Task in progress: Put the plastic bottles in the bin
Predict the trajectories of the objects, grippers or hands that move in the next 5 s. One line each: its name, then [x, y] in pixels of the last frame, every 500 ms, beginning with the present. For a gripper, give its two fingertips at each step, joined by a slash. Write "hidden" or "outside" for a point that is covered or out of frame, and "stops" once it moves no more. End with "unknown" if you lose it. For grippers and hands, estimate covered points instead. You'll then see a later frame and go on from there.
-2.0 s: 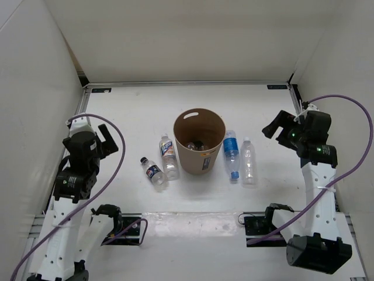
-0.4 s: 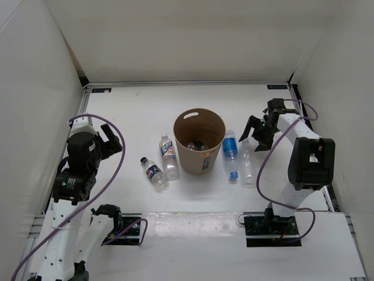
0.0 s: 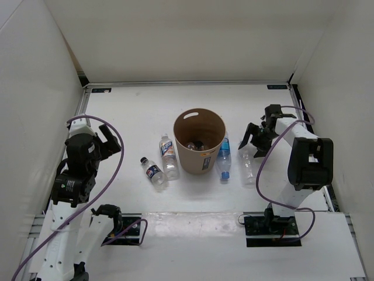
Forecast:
tan bin: [199, 140] [199, 140] [199, 140] [199, 140] [199, 140] [199, 140] [199, 140] [196, 140] [187, 139] [184, 138] [183, 138]
clear unlabeled bottle: [246, 163] [244, 163] [243, 164] [246, 164] [245, 165] [243, 164] [240, 166] [234, 166] [226, 169] [223, 168] [228, 165]
blue-label bottle with blue cap: [224, 155] [228, 155] [228, 155] [226, 155] [227, 155] [228, 155] [226, 155] [221, 155] [214, 154] stops
orange-and-blue-label bottle with white cap: [168, 157] [168, 157] [168, 157] [168, 157] [168, 157] [168, 157] [168, 157] [168, 157] [162, 156] [159, 156] [158, 156]
robot's right gripper: [239, 149]/[253, 156] [239, 155]/[251, 160] [239, 157]/[249, 160] [254, 151]/[254, 151] [243, 158]/[254, 163] [240, 159]/[251, 163] [235, 161]/[247, 164] [229, 163]/[241, 166] [220, 165]/[232, 168] [217, 165]/[228, 170] [221, 161]/[232, 164]

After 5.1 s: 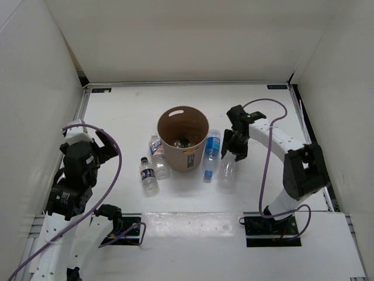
clear unlabeled bottle: [228, 164] [255, 123] [224, 98] [199, 93] [193, 120] [194, 132] [192, 136] stops
blue-label bottle with blue cap: [212, 154] [216, 154] [218, 154] [216, 154] [216, 154] [216, 154] [217, 154] [216, 154] [217, 154] [219, 154] [227, 146]
robot's right gripper: [223, 158]/[235, 160] [253, 115]/[266, 121] [214, 99]/[229, 98] [191, 97]/[205, 94] [186, 119]/[199, 116] [201, 101]/[222, 101] [242, 106]/[260, 113] [227, 136]/[243, 141] [212, 139]/[228, 143] [210, 146]/[221, 149] [221, 133]/[232, 136]

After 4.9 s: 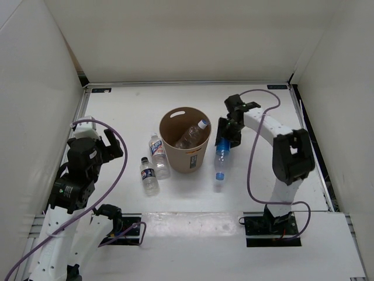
blue-label bottle with blue cap: [223, 153] [240, 128] [217, 121] [193, 115] [195, 133] [198, 134] stops
robot's left gripper: [94, 146]/[117, 141] [95, 146]/[118, 140] [95, 146]/[118, 141] [95, 146]/[118, 141] [95, 146]/[118, 141] [116, 145]/[137, 142] [132, 165]/[149, 159] [137, 175]/[154, 167] [140, 176]/[153, 170] [134, 166]/[149, 160] [139, 179]/[153, 174]
robot's right gripper: [216, 145]/[228, 147] [236, 111]/[249, 114] [197, 88]/[214, 86] [184, 104]/[199, 100] [186, 112]/[208, 107] [228, 106]/[248, 105] [223, 149]/[243, 141] [246, 157]/[264, 150] [264, 160]/[280, 155] [267, 163]/[286, 160] [274, 166]/[291, 163]

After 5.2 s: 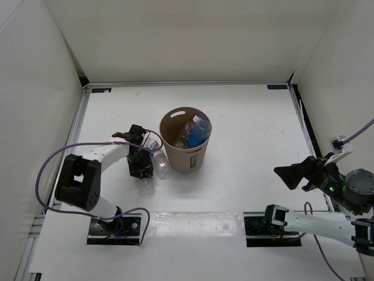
small Pepsi bottle with black cap: [146, 176] [136, 144] [141, 113] [166, 105] [176, 113] [177, 127] stops
orange-and-blue-label bottle with white cap: [158, 156] [158, 156] [158, 156] [158, 156] [158, 156] [158, 156] [158, 156] [158, 156] [158, 156] [154, 158] [143, 144]
robot's left gripper: [142, 177]/[152, 174] [134, 148]/[146, 145] [134, 106]/[146, 104] [161, 99]/[174, 101] [170, 100]/[190, 104] [125, 96]/[151, 93] [124, 150]/[139, 140] [139, 147]/[153, 137] [144, 149]/[160, 142] [143, 153]/[156, 148] [128, 140]/[142, 134]
robot's right gripper: [276, 167]/[291, 164] [271, 171]/[289, 168] [271, 169]/[288, 166] [271, 169]/[290, 168] [266, 169]/[286, 167] [268, 171]/[286, 168] [275, 172]/[291, 169] [276, 171]/[293, 169] [276, 171]/[293, 169] [277, 171]/[293, 169] [281, 171]/[296, 170]

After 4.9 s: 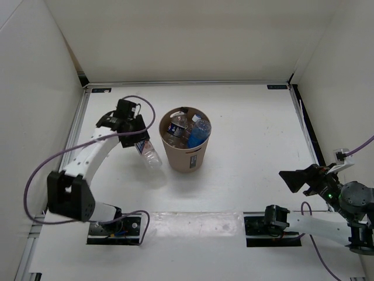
orange-and-blue-label bottle with white cap: [146, 149] [129, 122] [163, 103] [176, 116] [184, 125] stops
robot's left gripper: [134, 144]/[147, 139] [108, 114]/[124, 109] [149, 93]/[166, 95] [165, 103]/[181, 108] [176, 114]/[191, 120] [178, 117]/[194, 121] [173, 115]/[195, 121] [159, 95]/[185, 101] [98, 136]/[124, 137] [100, 152]/[125, 152] [95, 155]/[120, 154]
robot's right gripper: [281, 171]/[296, 170] [281, 171]/[297, 170] [278, 170]/[295, 169] [274, 169]/[293, 169] [273, 170]/[292, 168] [275, 170]/[292, 168] [277, 171]/[294, 169] [277, 170]/[294, 169] [273, 168]/[292, 168] [253, 156]/[275, 158] [243, 146]/[259, 151]

